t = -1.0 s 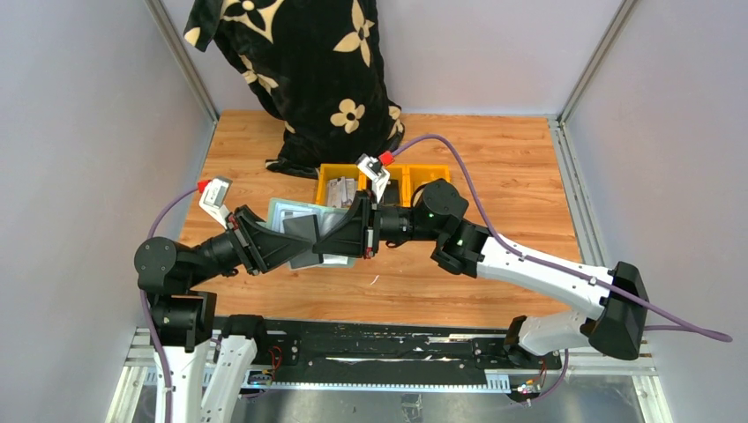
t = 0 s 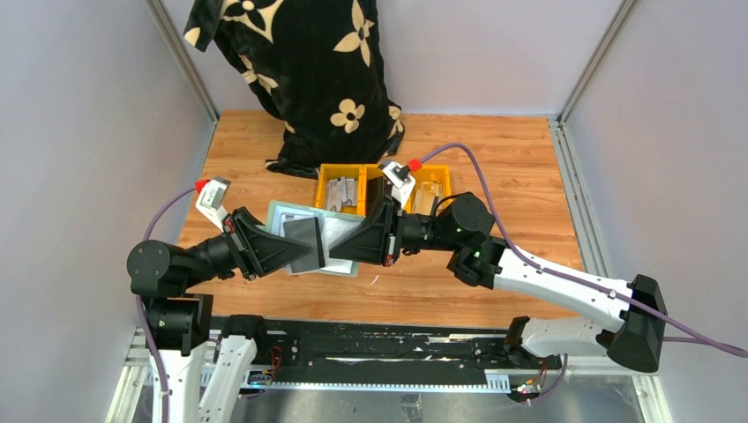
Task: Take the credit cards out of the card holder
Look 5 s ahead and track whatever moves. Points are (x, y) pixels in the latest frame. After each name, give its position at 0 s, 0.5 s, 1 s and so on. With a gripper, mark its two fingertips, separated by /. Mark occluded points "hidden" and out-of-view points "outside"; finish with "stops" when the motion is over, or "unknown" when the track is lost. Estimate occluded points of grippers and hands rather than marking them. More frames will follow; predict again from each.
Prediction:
light blue card holder: (313, 238) (311, 237) (314, 239) (318, 240) (320, 240) (318, 235) (317, 234) (322, 234) (335, 241) (342, 249) (344, 263)
black credit card: (304, 244) (304, 243) (306, 246) (314, 246) (321, 244) (319, 241) (351, 227) (401, 184) (388, 189) (378, 189) (374, 190)
robot's left gripper: (310, 242)/(310, 244) (310, 242)/(310, 243) (309, 241)/(309, 244) (308, 243)/(309, 244) (308, 241)/(308, 242) (307, 237)/(307, 239) (303, 233)/(304, 234) (309, 233)/(310, 234) (331, 236)/(332, 237) (339, 244)/(339, 246) (340, 263)/(341, 272)
robot's right gripper: (329, 251)/(329, 251) (319, 250)/(318, 245) (320, 249)/(320, 249) (328, 249)/(328, 249) (335, 250)/(335, 250) (327, 250)/(326, 247) (362, 232)/(362, 232) (407, 192)/(407, 192) (383, 178)/(383, 178) (375, 185)/(380, 186) (392, 185)/(413, 189)

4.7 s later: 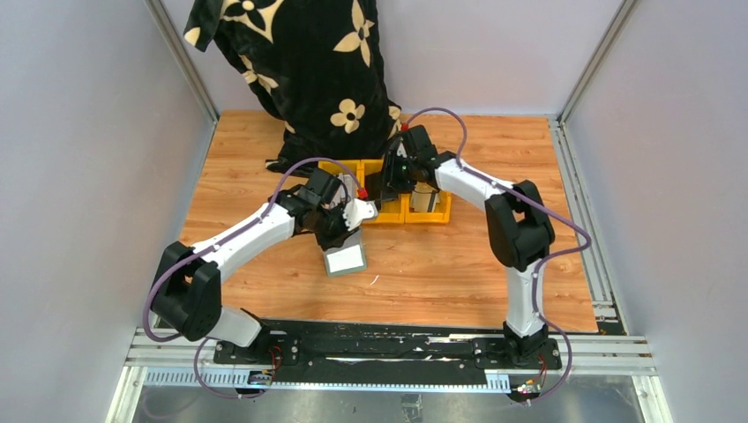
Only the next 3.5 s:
light blue card holder: (344, 251) (344, 269) (344, 283) stops
robot's left gripper: (341, 241)/(342, 244) (339, 268)/(340, 283) (341, 268)/(342, 294) (334, 281)/(335, 297) (302, 206)/(327, 227) (266, 218)/(295, 225) (257, 216)/(288, 218) (259, 195)/(291, 198)
robot's right gripper: (376, 188)/(387, 190) (405, 187)/(428, 189) (437, 215)/(464, 219) (488, 210)/(519, 222) (528, 211)/(558, 227) (521, 215)/(550, 227) (506, 210)/(537, 217) (500, 214)/(531, 218)

